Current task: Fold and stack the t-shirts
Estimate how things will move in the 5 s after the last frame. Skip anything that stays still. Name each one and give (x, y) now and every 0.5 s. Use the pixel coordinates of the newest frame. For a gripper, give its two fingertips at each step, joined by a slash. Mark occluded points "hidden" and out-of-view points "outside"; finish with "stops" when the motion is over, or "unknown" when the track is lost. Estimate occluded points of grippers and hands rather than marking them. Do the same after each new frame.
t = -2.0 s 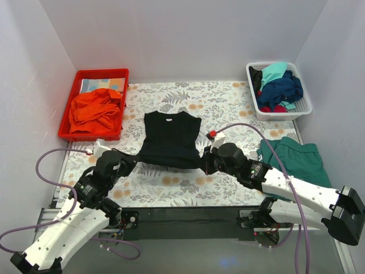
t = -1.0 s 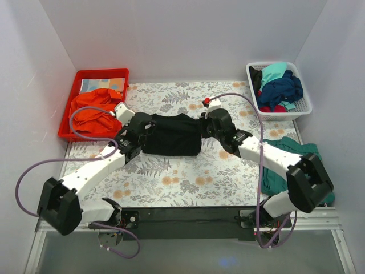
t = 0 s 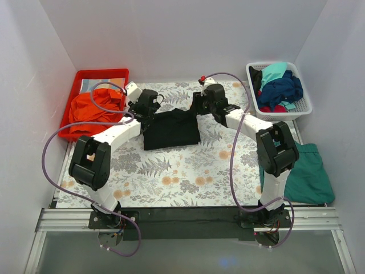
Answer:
black t-shirt: (172, 130) (172, 130) (169, 121) (169, 120) (169, 120) (169, 120) (168, 122) (164, 135) (160, 148) (151, 158) (141, 160)
robot's left gripper: (146, 108)/(153, 102) (156, 119)/(161, 116) (150, 111)/(154, 108) (145, 107)/(149, 104) (141, 102)/(147, 98) (141, 125)/(147, 120) (148, 122)/(152, 119) (161, 125)/(162, 124) (152, 150)/(154, 150) (123, 172)/(124, 171) (111, 168)/(117, 161)
robot's right gripper: (190, 109)/(197, 107) (183, 120)/(189, 118) (179, 108)/(185, 107) (185, 111)/(190, 110) (194, 117)/(200, 116) (197, 123)/(204, 121) (198, 122)/(204, 121) (201, 125)/(206, 124) (209, 116)/(215, 116) (210, 119)/(216, 119) (208, 124)/(214, 123)

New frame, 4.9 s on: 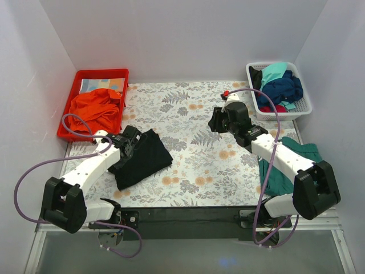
black t-shirt: (141, 159) (140, 160) (140, 160) (136, 164) (136, 164) (136, 165) (135, 166) (135, 167) (126, 171) (111, 176) (109, 162)
robot's left gripper: (113, 166)/(118, 160) (127, 160)/(133, 153) (140, 167)/(146, 160) (126, 162)/(132, 155) (133, 170)/(140, 164) (125, 187)/(132, 180) (125, 162)/(130, 154) (123, 155)/(129, 148) (122, 152)/(128, 145) (119, 146)/(125, 139) (119, 143)/(125, 136)
robot's right gripper: (209, 123)/(215, 122) (208, 125)/(214, 124) (209, 127)/(215, 126) (207, 132)/(213, 131) (196, 145)/(202, 143) (173, 150)/(178, 147) (161, 157)/(165, 153) (153, 165)/(157, 160) (147, 174)/(147, 174) (127, 179)/(127, 179) (130, 159)/(130, 159)

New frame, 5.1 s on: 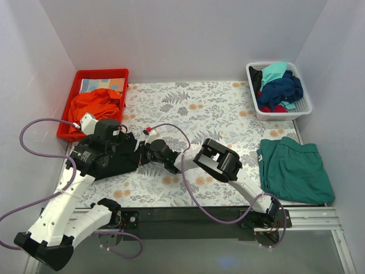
black t-shirt: (109, 158) (105, 156) (98, 160) (97, 163) stops
robot's left gripper: (119, 142)/(125, 135) (118, 141)/(125, 133) (119, 143)/(126, 135) (119, 143)/(126, 136) (120, 149)/(126, 141) (106, 159)/(110, 152) (108, 163)/(110, 157) (113, 166)/(115, 160) (112, 165)/(115, 159) (107, 161)/(109, 155) (105, 165)/(106, 160)
robot's right gripper: (130, 156)/(130, 156) (120, 153)/(120, 153) (117, 165)/(117, 165) (115, 169)/(115, 169) (134, 176)/(139, 170) (159, 175)/(165, 169) (164, 175)/(170, 170) (166, 175)/(172, 170) (166, 175)/(171, 171) (166, 175)/(171, 171) (168, 176)/(174, 172)

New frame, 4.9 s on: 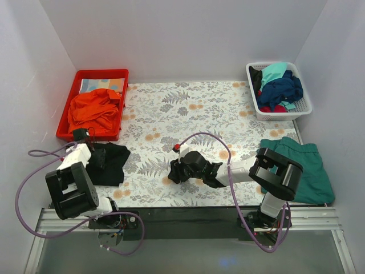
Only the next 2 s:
robot's left gripper: (106, 166)/(107, 160) (102, 163)/(103, 157) (96, 145)/(99, 137) (99, 135)/(111, 124) (116, 145)/(129, 135)
robot's right gripper: (168, 176)/(174, 172) (168, 177)/(174, 173) (168, 177)/(173, 173) (178, 174)/(184, 169) (206, 151)/(216, 147)

